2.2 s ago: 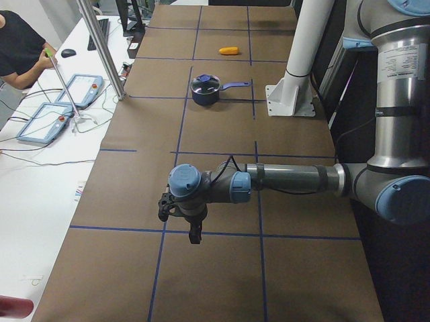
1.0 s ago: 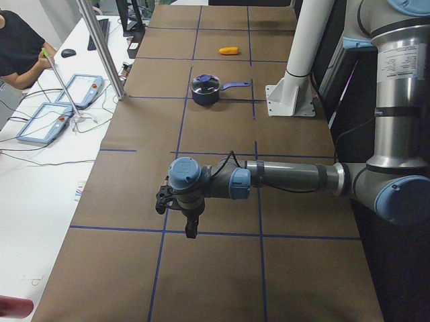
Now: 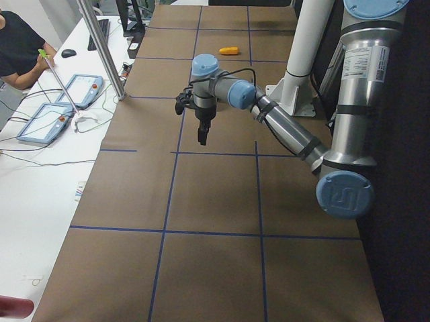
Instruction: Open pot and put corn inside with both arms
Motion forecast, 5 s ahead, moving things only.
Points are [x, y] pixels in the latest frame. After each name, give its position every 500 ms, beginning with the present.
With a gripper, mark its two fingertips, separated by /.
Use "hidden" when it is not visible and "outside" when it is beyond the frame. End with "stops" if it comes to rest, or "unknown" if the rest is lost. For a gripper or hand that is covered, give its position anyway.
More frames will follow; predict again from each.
robot's left gripper: [202, 150]/[207, 133] [213, 107]/[215, 94] [211, 84]/[212, 72] [209, 79]/[210, 69] [206, 78]/[207, 68] [205, 80]/[206, 70] [205, 84]/[205, 73] [204, 86]/[205, 76] stops

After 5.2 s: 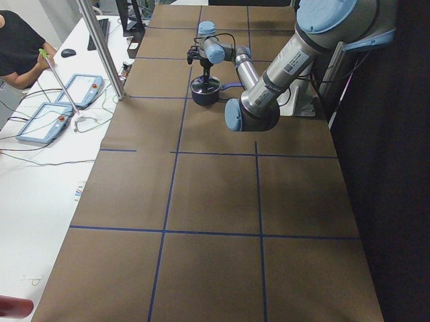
glass pot lid with blue knob: [205, 83] [205, 83] [205, 82] [205, 82] [206, 93] [206, 105] [205, 110] [203, 116] [205, 123] [206, 126] [207, 127]
robot's left gripper: [207, 86]/[208, 77] [207, 84]/[208, 77] [210, 78]/[211, 71] [208, 80]/[209, 73] [206, 91]/[207, 83] [208, 105]/[208, 97] [206, 112]/[206, 104] [205, 120]/[205, 111] [207, 123]/[207, 114] [209, 126]/[209, 118] [210, 128]/[210, 120]
robot's right gripper: [211, 3]/outside [211, 3]/outside [211, 3]/outside [210, 3]/outside [209, 6]/[209, 2] [206, 11]/[208, 7] [203, 22]/[205, 18] [204, 34]/[207, 30] [207, 39]/[209, 35] [210, 42]/[212, 37] [213, 44]/[214, 39]

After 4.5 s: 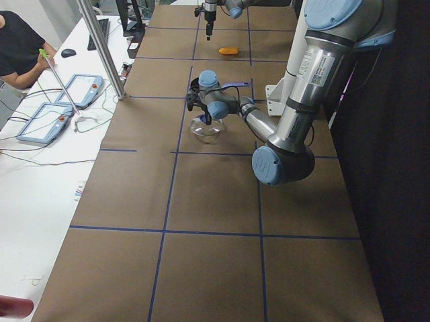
yellow corn cob: [229, 51] [229, 51] [229, 51] [229, 51] [229, 51] [229, 51] [229, 50] [228, 49] [218, 49] [211, 57] [208, 68]
robot's left gripper: [209, 126]/[209, 117] [210, 128]/[210, 120] [211, 130]/[210, 116] [211, 127]/[211, 112] [212, 123]/[211, 109] [213, 117]/[212, 103] [208, 115]/[206, 101] [198, 131]/[198, 116] [189, 160]/[194, 144] [178, 186]/[187, 168] [174, 199]/[184, 180]
robot's right gripper: [210, 42]/[212, 36] [212, 44]/[214, 39] [214, 46]/[216, 41] [222, 52]/[223, 46] [228, 55]/[229, 48] [229, 55]/[230, 49] [230, 53]/[231, 50] [228, 52]/[229, 49] [219, 51]/[219, 49] [210, 58]/[211, 55] [208, 72]/[209, 69]

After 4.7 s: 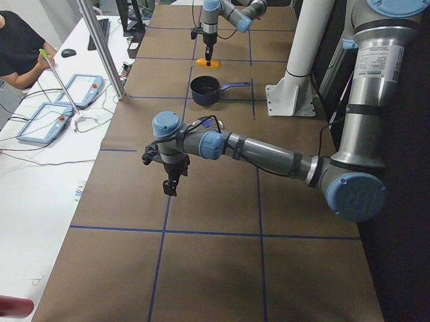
yellow corn cob: [208, 63] [208, 72] [207, 81] [206, 89] stops
robot's left gripper: [175, 194]/[185, 176] [174, 200]/[184, 181] [175, 202]/[185, 183] [176, 204]/[186, 185] [177, 210]/[186, 190] [184, 219]/[190, 196] [187, 232]/[191, 207] [196, 240]/[198, 215] stops
robot's right gripper: [209, 65]/[209, 62] [208, 76]/[209, 73] [205, 80]/[206, 76] [203, 80]/[206, 72] [200, 70]/[203, 63] [197, 49]/[199, 43] [196, 31]/[197, 25] [199, 18]/[199, 12] [206, 9]/[205, 4] [214, 4]/[214, 0] [214, 3]/outside

